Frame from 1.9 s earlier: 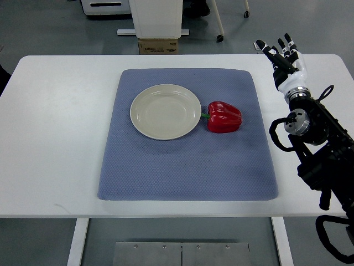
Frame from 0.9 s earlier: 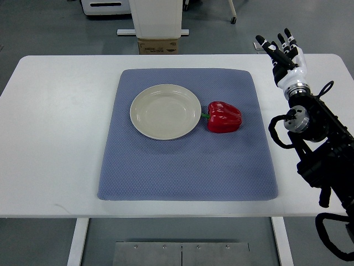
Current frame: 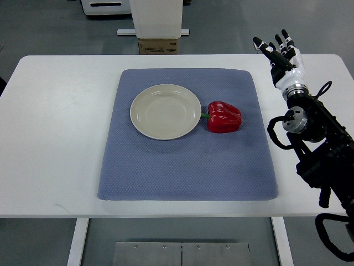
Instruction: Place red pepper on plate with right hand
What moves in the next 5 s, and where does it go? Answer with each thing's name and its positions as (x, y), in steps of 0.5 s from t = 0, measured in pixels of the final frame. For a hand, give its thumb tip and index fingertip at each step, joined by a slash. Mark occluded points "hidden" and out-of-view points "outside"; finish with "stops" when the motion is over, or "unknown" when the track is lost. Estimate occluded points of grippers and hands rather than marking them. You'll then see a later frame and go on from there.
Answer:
right robot hand: (254, 39)/(283, 30) (257, 42)/(285, 34) (259, 46)/(287, 37) (252, 49)/(279, 37) (234, 56)/(257, 26) (213, 87)/(219, 42) (212, 107)/(205, 61) (216, 123)/(199, 78) (222, 131)/(202, 89) (227, 132)/(208, 92) (226, 131)/(209, 97)

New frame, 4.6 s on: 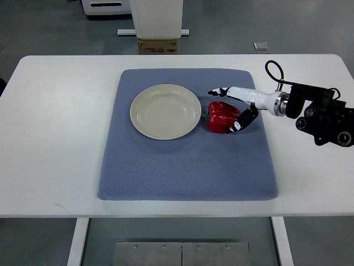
red bell pepper: (224, 117) (224, 117) (224, 116) (221, 108) (206, 90) (175, 91) (166, 98) (164, 104) (164, 110) (164, 113) (166, 113)
right robot hand: (227, 132)/(209, 93) (226, 131)/(209, 98) (225, 129)/(209, 101) (223, 121)/(208, 92) (208, 103)/(193, 73) (176, 104)/(161, 74) (167, 111)/(152, 80) (165, 117)/(151, 87) (167, 123)/(153, 88) (164, 117)/(152, 69) (159, 91)/(159, 43)

